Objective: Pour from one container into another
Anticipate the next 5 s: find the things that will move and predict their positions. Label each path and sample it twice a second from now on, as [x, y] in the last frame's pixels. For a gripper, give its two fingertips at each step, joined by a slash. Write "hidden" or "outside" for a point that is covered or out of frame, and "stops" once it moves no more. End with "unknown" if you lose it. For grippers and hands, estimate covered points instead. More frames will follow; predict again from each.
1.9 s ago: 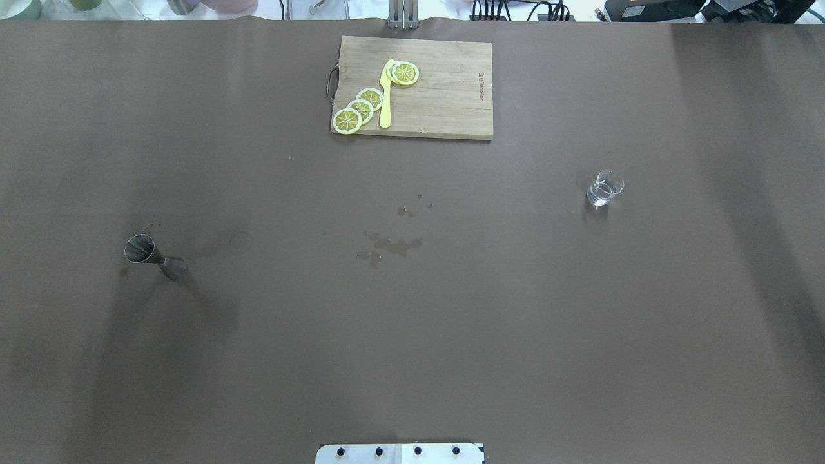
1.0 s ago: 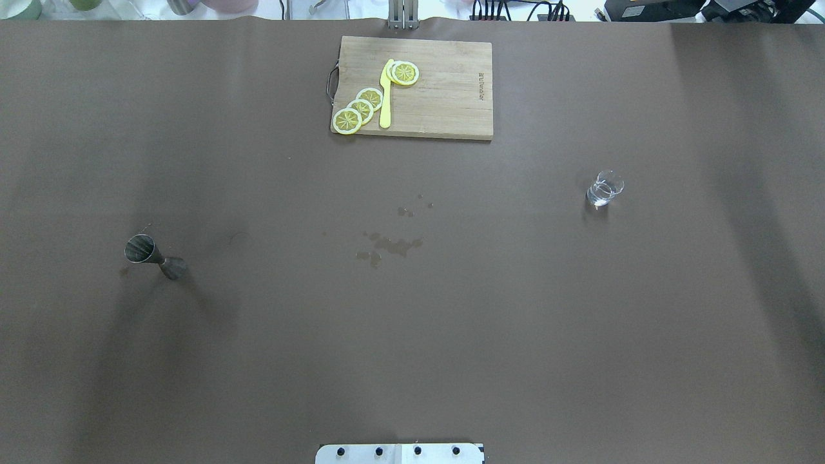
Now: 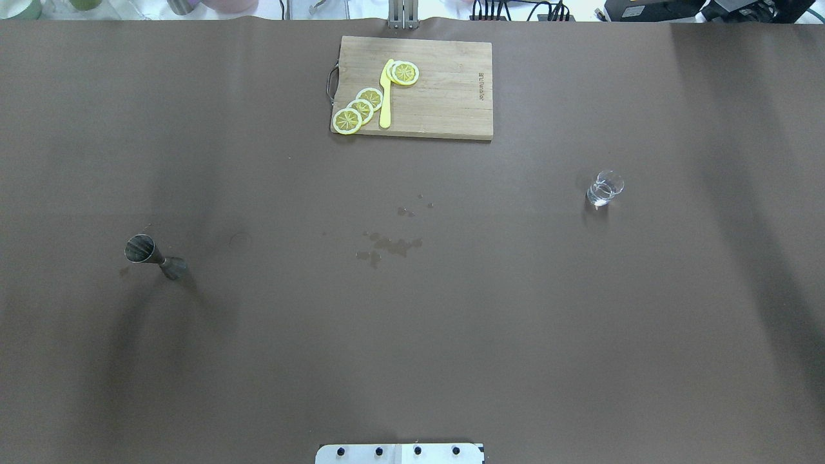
robot's left gripper: outside outside outside outside outside outside outside outside/[27, 225] outside/[33, 246] [34, 244]/[73, 281] [57, 267]/[99, 300]
robot's right gripper: outside outside outside [812, 151]/outside [737, 172]/[757, 134] [705, 189]/[718, 150] [684, 189]/[690, 147] [673, 193]/[676, 150] [660, 192]/[660, 149] [640, 200]/[639, 156] [622, 210]/[621, 167]

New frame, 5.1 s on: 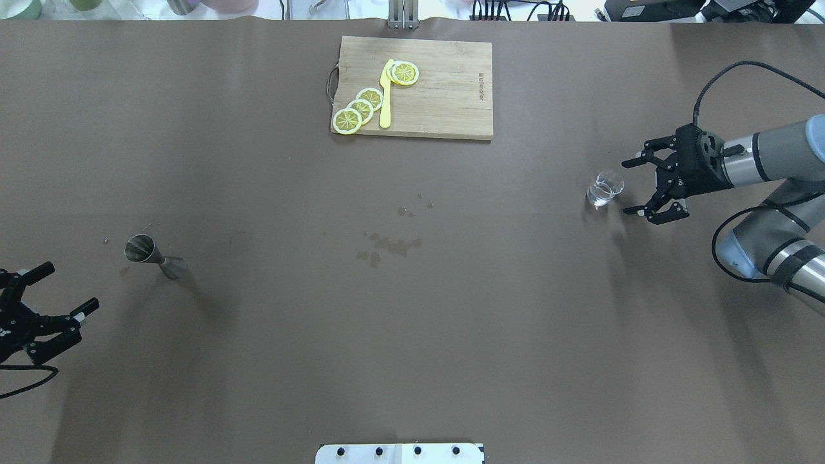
small clear glass cup: [605, 189] [605, 189] [605, 189] [605, 189] [605, 189] [604, 191] [608, 183] [613, 170] [608, 144] [604, 117] [597, 99]
robot's left gripper: [61, 268]/[104, 300] [95, 277]/[141, 304] [102, 290]/[150, 310] [102, 288]/[152, 299] [88, 288]/[139, 294] [96, 288]/[146, 293] [111, 277]/[161, 280] [126, 262]/[176, 263] [130, 247]/[178, 247] [141, 242]/[182, 242] [156, 238]/[172, 238]
robot's right gripper: [619, 210]/[618, 167] [614, 209]/[615, 169] [604, 207]/[607, 167] [597, 210]/[599, 172] [594, 211]/[596, 176] [592, 209]/[594, 181] [592, 205]/[593, 183] [598, 186]/[600, 165] [605, 162]/[607, 140] [596, 139]/[598, 116] [579, 123]/[581, 101]

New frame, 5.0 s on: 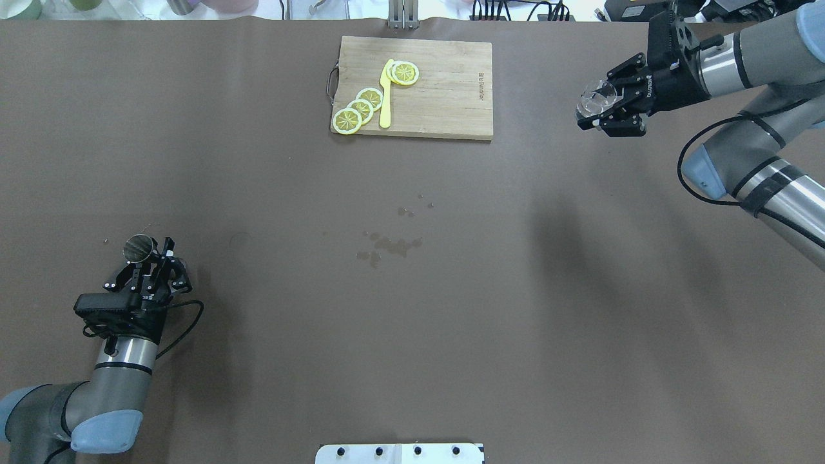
steel jigger: [151, 256] [153, 250] [188, 227] [231, 203] [292, 133] [321, 83] [322, 61] [323, 62] [332, 66] [374, 86] [396, 116]
small clear glass cup: [597, 99] [602, 93] [611, 84] [624, 78] [641, 57] [625, 39] [584, 29] [551, 38] [534, 47] [525, 58] [513, 85]
robot's left gripper: [155, 239]/[173, 238] [161, 236]/[171, 236] [195, 219]/[206, 219] [253, 182]/[264, 184] [301, 111]/[312, 114] [324, 74]/[334, 78] [320, 61]/[330, 66] [318, 59]/[328, 64] [339, 68]/[349, 74] [370, 82]/[379, 89] [399, 116]/[408, 123]
robot's right gripper: [578, 124]/[581, 101] [586, 116]/[588, 92] [592, 108]/[594, 84] [613, 98]/[615, 73] [632, 77]/[634, 51] [604, 71]/[605, 43] [565, 67]/[566, 40] [532, 77]/[534, 51] [518, 83]/[521, 56] [511, 93]/[513, 64] [498, 125]/[499, 95]

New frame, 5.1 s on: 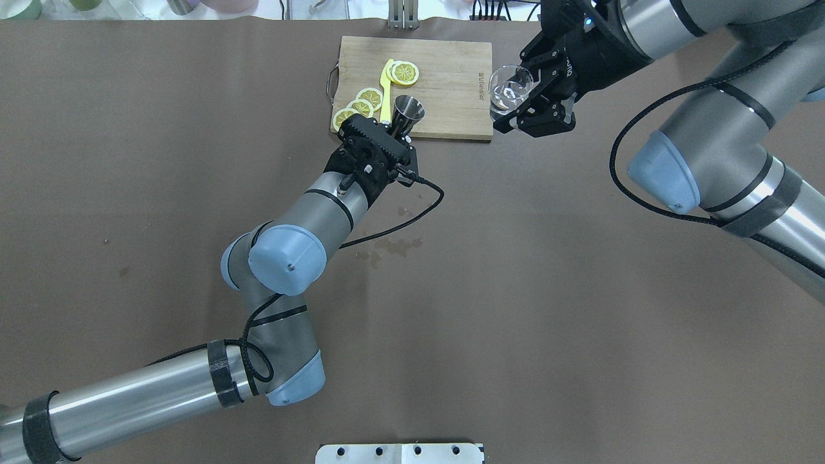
steel jigger: [401, 122] [413, 134] [414, 137] [415, 139] stops
small clear glass cup: [511, 90] [511, 109] [503, 108] [494, 105] [483, 107] [472, 110] [467, 114] [465, 118] [459, 121] [451, 124] hidden
robot's left gripper: [404, 121]/[413, 128] [413, 128]/[422, 136] [412, 130]/[421, 138] [417, 134]/[427, 141] [425, 141]/[435, 147] stops
robot's right gripper: [495, 131]/[496, 101] [498, 146]/[499, 116] [503, 153]/[504, 124] [491, 141]/[491, 112] [483, 131]/[483, 102] [478, 144]/[476, 115] [479, 147]/[474, 118] [481, 157]/[475, 129] [477, 154]/[472, 126] [466, 144]/[461, 117] [465, 141]/[460, 115]

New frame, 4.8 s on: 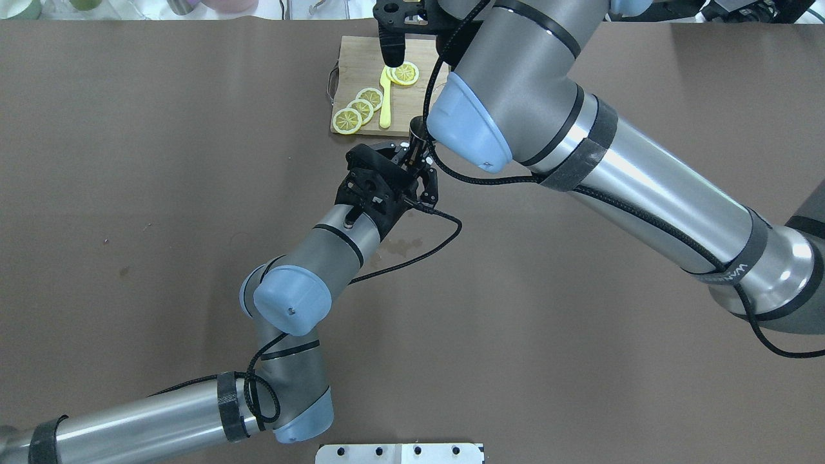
robot's right gripper: [464, 141]/[459, 115] [471, 144]/[465, 119] [480, 145]/[473, 120] [476, 143]/[469, 118] [472, 138]/[465, 114] [474, 135]/[467, 112] [475, 137]/[468, 114] [473, 141]/[466, 118] [473, 142]/[466, 118] [477, 142]/[468, 119] [487, 141]/[476, 116]

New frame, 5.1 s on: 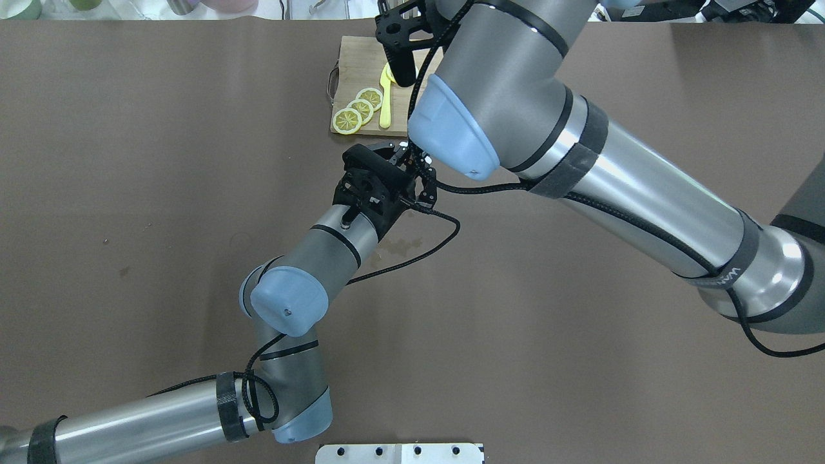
steel jigger: [418, 144] [414, 145] [399, 147] [385, 149] [289, 158] [229, 172] [186, 196] [161, 207] [149, 211] [132, 216] [123, 220]
small clear glass cup: hidden [537, 88] [570, 106] [603, 124] [635, 124] [643, 119] [649, 129] [652, 136] [647, 143] [637, 158] [635, 170]
robot's left gripper: [423, 139]/[433, 145] [420, 139]/[430, 146] [411, 141]/[421, 147] [359, 143]/[369, 148] [298, 143]/[309, 148] [236, 154]/[247, 158] [192, 183]/[203, 185] [166, 196]/[177, 198] [158, 200]/[169, 201] [137, 206]/[148, 207] [130, 209]/[141, 210]
robot's right gripper: [492, 137]/[481, 111] [553, 126]/[541, 97] [592, 140]/[580, 111] [613, 157]/[602, 130] [630, 150]/[620, 125] [636, 146]/[627, 122] [643, 156]/[634, 133] [644, 160]/[636, 138] [638, 166]/[631, 143] [622, 180]/[617, 157] [623, 192]/[619, 169]

